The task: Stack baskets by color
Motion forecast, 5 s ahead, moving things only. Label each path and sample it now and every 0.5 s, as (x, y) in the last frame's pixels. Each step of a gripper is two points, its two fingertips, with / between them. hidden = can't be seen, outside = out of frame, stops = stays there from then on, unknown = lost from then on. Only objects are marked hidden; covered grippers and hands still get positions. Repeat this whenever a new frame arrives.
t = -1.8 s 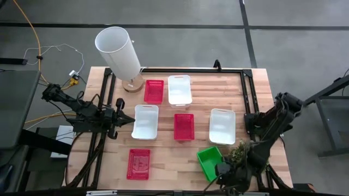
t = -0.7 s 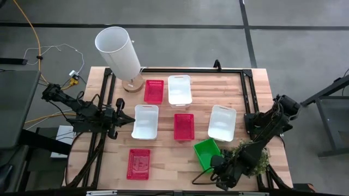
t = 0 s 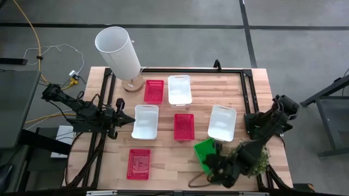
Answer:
red plastic basket: (139, 164) (139, 164) (139, 164) (139, 164) (139, 164) (139, 164) (139, 164) (139, 166) (140, 169) (144, 170) (158, 162)
robot's left gripper: (135, 120)/(135, 120) (135, 119)/(135, 119) (135, 119)/(135, 119) (133, 115)/(133, 115) (133, 114)/(133, 114) (134, 120)/(134, 122) (150, 147)/(145, 156) (153, 162)/(147, 167) (155, 162)/(149, 166) (153, 168)/(153, 168) (165, 154)/(165, 154)
robot's right gripper: (202, 162)/(202, 162) (201, 125)/(201, 125) (201, 114)/(201, 114) (196, 113)/(196, 113) stops

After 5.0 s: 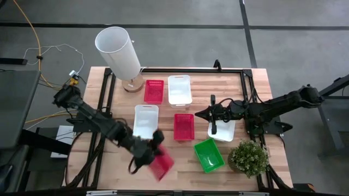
red plastic basket: (158, 162) (178, 126) (177, 129) (175, 133) stops
red plastic basket: (184, 127) (184, 127) (181, 128) (178, 129) (176, 130) (175, 131) stops
robot's left gripper: (165, 154)/(165, 154) (182, 123)/(182, 123) (184, 121)/(184, 121) (179, 125)/(179, 125) (179, 129)/(179, 129) (180, 129)/(180, 129) (181, 131)/(180, 131) (179, 124)/(175, 128) (159, 128)/(159, 128) (149, 122)/(149, 122) (145, 124)/(145, 124)
robot's right gripper: (195, 114)/(195, 114) (195, 113)/(195, 113) (195, 112)/(195, 112) (195, 112)/(195, 112) (195, 112)/(195, 112) (195, 113)/(195, 113) (195, 113)/(195, 113) (195, 113)/(195, 113) (195, 115)/(195, 115) (191, 122)/(191, 122) (185, 132)/(185, 132)

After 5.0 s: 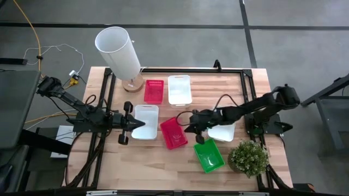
robot's right gripper: (185, 132)/(185, 132) (183, 135)/(183, 135) (180, 135)/(180, 135) (177, 135)/(177, 135) (175, 132)/(175, 132) (172, 127)/(172, 127) (175, 126)/(175, 126) (180, 125)/(180, 125) (180, 126)/(180, 126) (186, 117)/(186, 117) (200, 117)/(200, 117)

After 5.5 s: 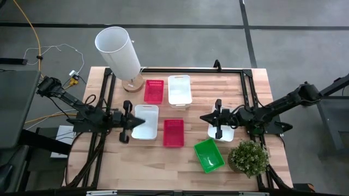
red plastic basket: (154, 91) (154, 92) (154, 92) (154, 92) (155, 93) (156, 89) (159, 102) (164, 126) (165, 132) (170, 135) (174, 137)
robot's left gripper: (145, 121)/(145, 121) (148, 91)/(153, 96) (145, 90)/(151, 93) (144, 92)/(150, 94) (147, 92)/(147, 92) (148, 86)/(148, 86) (153, 95)/(153, 95) (158, 119)/(158, 119) (157, 128)/(157, 128) (163, 132)/(163, 132) (165, 134)/(165, 134)

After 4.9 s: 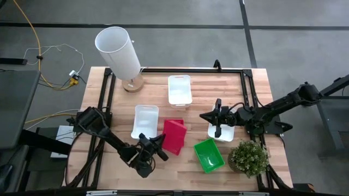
red plastic basket: (173, 137) (174, 137) (173, 137) (169, 133) (169, 135) (169, 137) (168, 136) (165, 143) (170, 140) (172, 136) (172, 130)
robot's left gripper: (165, 134)/(165, 134) (166, 132)/(166, 132) (164, 134)/(164, 134) (161, 128)/(161, 128) (166, 125)/(166, 125) (173, 124)/(173, 124) (173, 128)/(173, 128) (174, 138)/(174, 138) (180, 137)/(180, 137) (182, 130)/(182, 130) (180, 127)/(180, 127)
robot's right gripper: (200, 115)/(200, 115) (200, 116)/(200, 115) (200, 115)/(200, 115) (200, 116)/(200, 115) (200, 116)/(200, 116) (200, 122)/(200, 122) stops

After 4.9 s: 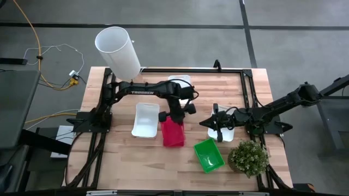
robot's left gripper: (181, 126)/(181, 126) (178, 127)/(178, 127) (182, 125)/(180, 126) (187, 114)/(181, 117) (178, 116)/(173, 120) (171, 117)/(171, 117) (161, 99)/(161, 99) (152, 104)/(152, 104) (141, 109)/(141, 109) (142, 111)/(142, 111) (142, 112)/(142, 112)
robot's right gripper: (199, 124)/(199, 124) (199, 123)/(199, 123) (199, 123)/(199, 123) (199, 123)/(199, 123) (199, 123)/(199, 123) (199, 122)/(199, 122) (199, 115)/(199, 115) (194, 117)/(194, 117) (194, 124)/(194, 124) (189, 130)/(189, 130) (184, 137)/(184, 137)

